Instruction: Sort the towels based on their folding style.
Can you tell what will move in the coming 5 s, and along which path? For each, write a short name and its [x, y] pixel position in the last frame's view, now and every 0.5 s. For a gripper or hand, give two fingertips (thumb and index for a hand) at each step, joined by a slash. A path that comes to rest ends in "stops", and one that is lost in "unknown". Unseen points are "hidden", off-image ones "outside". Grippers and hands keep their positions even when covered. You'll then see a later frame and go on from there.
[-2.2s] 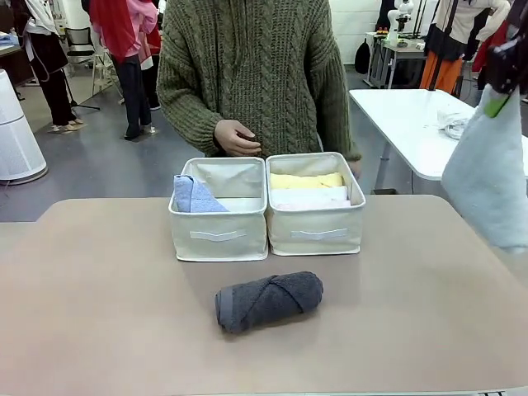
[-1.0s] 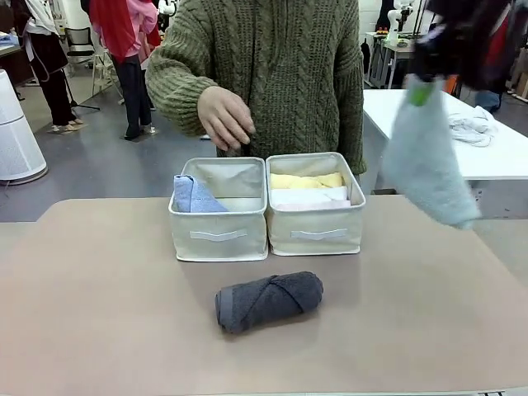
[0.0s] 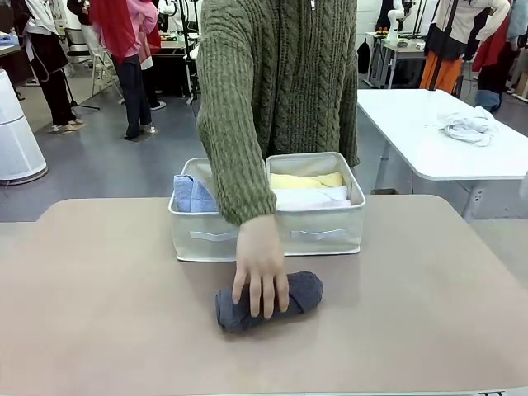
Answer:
dark gray rolled towel: [269, 301] [269, 301] [277, 274] [297, 191] [319, 147] [319, 166] [318, 184] [318, 200] [316, 215] [315, 224] [315, 223]
mint green triangular towel: hidden [525, 176] [514, 174] [471, 172] hidden hidden hidden [523, 193] [436, 178] [431, 172] [431, 173]
hand on the left: [280, 286]/[284, 311] [278, 292]/[278, 316] [280, 266]/[280, 291] [294, 184]/[297, 209] [314, 140]/[322, 161] [314, 157]/[321, 178] [315, 174]/[321, 194] [316, 189]/[320, 209] [322, 199]/[328, 214] [318, 206]/[325, 222] [318, 198]/[323, 214]
hand on the right: outside outside outside [363, 184]/[365, 190] [370, 170]/[367, 174] [352, 175]/[352, 182] [333, 179]/[337, 191] [318, 184]/[325, 198] [317, 187]/[328, 205] [318, 192]/[327, 212] [315, 166]/[320, 181]
robot's right gripper: outside outside outside [450, 112]/[443, 115] outside outside outside outside [420, 119]/[415, 123] [410, 114]/[406, 117] [408, 116]/[404, 119]

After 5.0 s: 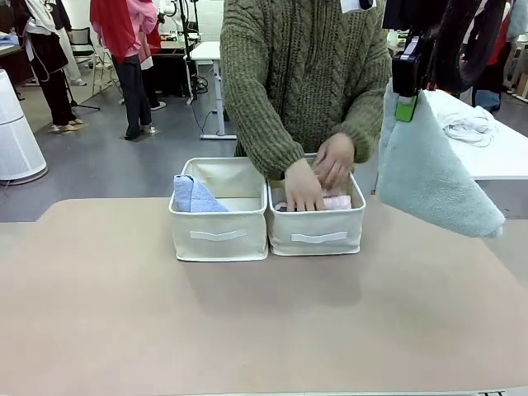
mint green triangular towel: [431, 173] [431, 173] [374, 148] [293, 137] [252, 134] [242, 136] [232, 139] [222, 143] [219, 152] [220, 164] [220, 176]
hand on the left: [318, 198]/[323, 214] [288, 139]/[287, 153] [240, 151]/[236, 162] outside outside outside outside outside outside outside outside
hand on the right: [315, 166]/[320, 181] [362, 171]/[365, 176] outside outside outside outside outside [363, 195]/[369, 201] outside outside outside
robot's right gripper: [408, 116]/[404, 119] [408, 116]/[404, 119] [365, 101]/[361, 105] [277, 91]/[274, 94] [237, 99]/[235, 102] [236, 99]/[234, 102] [231, 97]/[229, 100] [214, 102]/[211, 105] [203, 114]/[201, 117] [206, 130]/[204, 133] [208, 141]/[206, 144]

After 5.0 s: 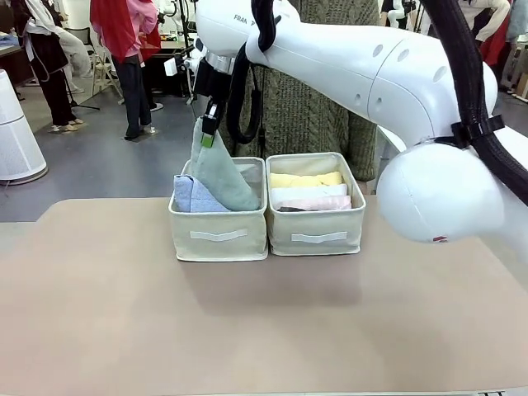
mint green triangular towel: [220, 176] [222, 186] [221, 188] [220, 190] [220, 193] [220, 195] stops
robot's right gripper: [208, 141]/[206, 144] [209, 155]/[208, 158] [210, 159]/[209, 162] [208, 161]/[207, 164] [207, 167]/[206, 170] [207, 173]/[206, 175] [208, 170]/[205, 179] [210, 164]/[205, 178] [210, 163]/[205, 178] [218, 154]/[210, 167] [297, 118]/[273, 127]

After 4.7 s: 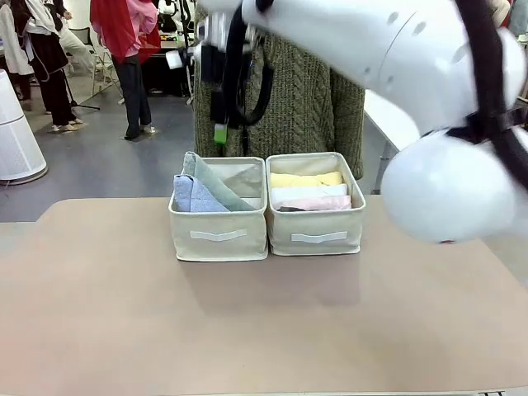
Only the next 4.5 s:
robot's right gripper: [235, 130]/[222, 142] [345, 124]/[316, 134] [424, 116]/[395, 136] [430, 113]/[404, 134] [427, 112]/[401, 132] [425, 110]/[408, 125] [514, 91]/outside outside outside outside

